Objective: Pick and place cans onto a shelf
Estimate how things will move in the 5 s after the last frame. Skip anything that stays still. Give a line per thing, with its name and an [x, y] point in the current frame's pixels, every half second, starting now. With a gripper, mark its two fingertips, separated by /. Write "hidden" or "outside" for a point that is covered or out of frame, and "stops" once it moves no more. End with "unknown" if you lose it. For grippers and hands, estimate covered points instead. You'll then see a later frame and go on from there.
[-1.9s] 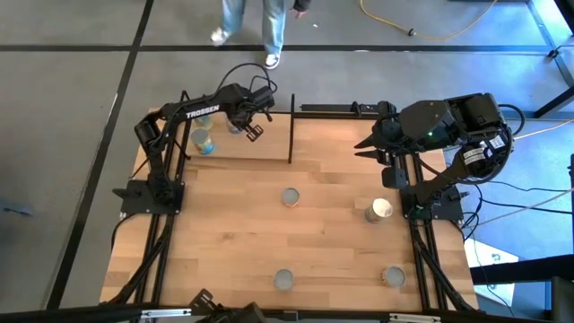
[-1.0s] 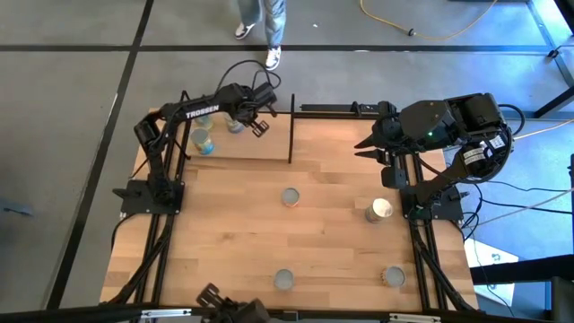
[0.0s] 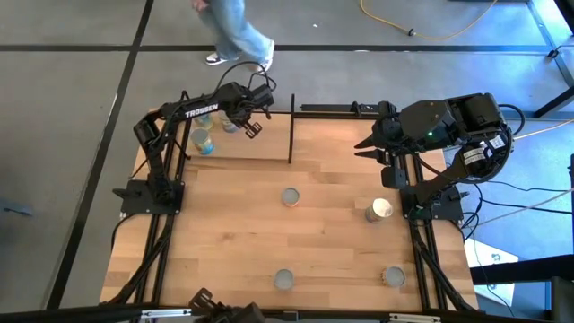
robot's left gripper: [238, 120]/[238, 120] [269, 130]/[269, 130] [290, 166]/[290, 166] [273, 206]/[273, 206] [260, 229]/[260, 229] [259, 225]/[259, 225] [260, 214]/[260, 214] stops
robot's right gripper: [355, 155]/[355, 149] [363, 159]/[362, 153] [386, 183]/[384, 178] [391, 202]/[389, 197] [389, 207]/[389, 201] [380, 220]/[382, 215] [379, 215]/[383, 211] [376, 216]/[380, 212] [376, 216]/[379, 213] [377, 214]/[378, 214] [377, 211]/[377, 211]

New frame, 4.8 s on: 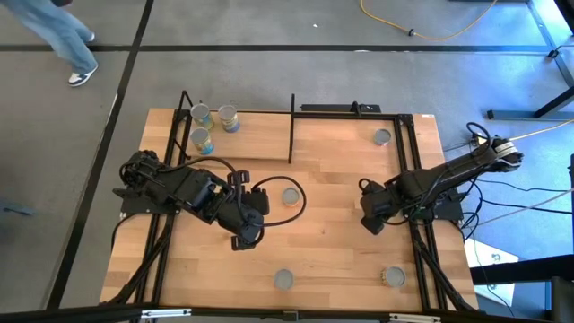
blue-label can with shiny lid: hidden hidden hidden [339, 220] hidden hidden hidden hidden [309, 222] stops
robot's left gripper: [259, 212]/[259, 212] [259, 212]/[259, 212] [258, 212]/[258, 212] [258, 212]/[258, 212] [257, 212]/[257, 212] [245, 206]/[245, 206] [244, 207]/[244, 207] [242, 213]/[242, 213] [248, 209]/[248, 209] [274, 211]/[274, 211] [289, 209]/[288, 213]
robot's right gripper: [377, 214]/[378, 214] [377, 210]/[377, 210] [371, 214]/[371, 214] [345, 220]/[345, 220] [314, 229]/[314, 229] [311, 230]/[311, 230] [311, 232]/[311, 228] [314, 237]/[313, 230] [343, 247]/[340, 241] [388, 248]/[383, 241] [408, 245]/[402, 238]

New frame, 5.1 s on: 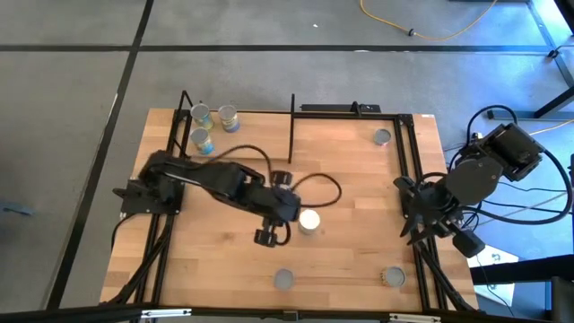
blue-label can with shiny lid: [309, 222] hidden hidden hidden hidden hidden hidden [297, 184] hidden hidden hidden
robot's left gripper: [292, 213]/[290, 217] [308, 230]/[305, 233] [310, 232]/[308, 234] [310, 229]/[309, 232] [305, 226]/[304, 230] [305, 227]/[305, 228] [310, 226]/[310, 226] [300, 197]/[300, 197] [281, 166]/[281, 166] [275, 149]/[275, 149] [246, 146]/[246, 147]

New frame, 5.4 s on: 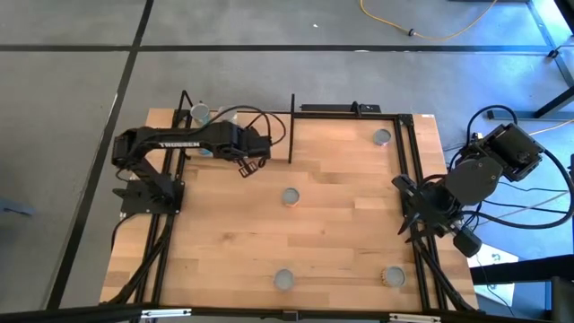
robot's left gripper: [238, 148]/[238, 148] [239, 145]/[239, 145] [237, 143]/[237, 143] [235, 142]/[236, 142] [234, 141]/[235, 142] [241, 132]/[242, 133] [260, 155]/[260, 157] [244, 191]/[244, 193] [246, 235]/[246, 238] [258, 254]/[258, 256] [262, 251]/[262, 252]
robot's right gripper: [405, 242]/[398, 236] [405, 242]/[398, 235] [405, 242]/[398, 235] [405, 242]/[398, 235] [405, 242]/[398, 235] [402, 240]/[396, 233] [396, 238]/[391, 231] [396, 220]/[393, 213] [392, 227]/[391, 221] [380, 233]/[380, 226] [379, 232]/[379, 227]

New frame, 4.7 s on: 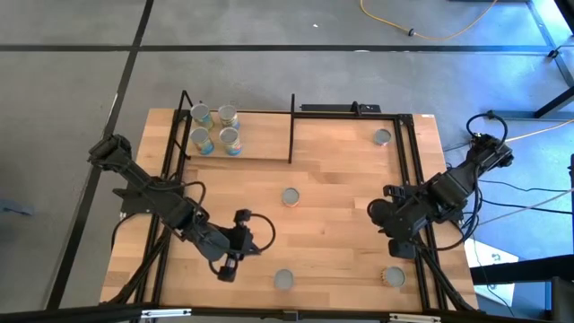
robot's left gripper: [262, 253]/[261, 254] [261, 248]/[261, 249] [273, 257]/[273, 261] [279, 270]/[279, 274] [280, 265]/[280, 269] [280, 267]/[280, 271] stops

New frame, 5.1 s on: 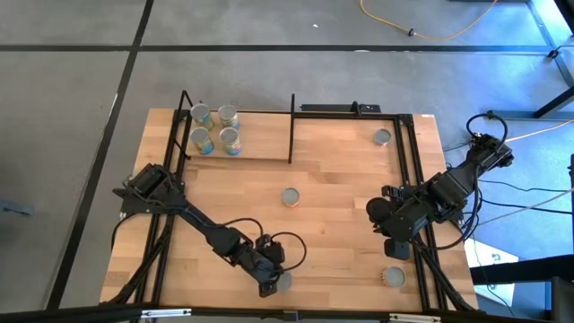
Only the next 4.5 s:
red-label can: [283, 280] [284, 273] [277, 254] hidden [267, 156] [259, 127] [255, 118] [254, 118] [254, 123] [255, 124]
robot's left gripper: [282, 269]/[283, 271] [285, 262]/[285, 262] [277, 241]/[277, 241] [273, 190]/[273, 190] [268, 148]/[268, 148] [260, 118]/[260, 118] [257, 105]/[257, 105] [253, 110]/[253, 110] [252, 116]/[252, 116] [252, 116]/[254, 118]

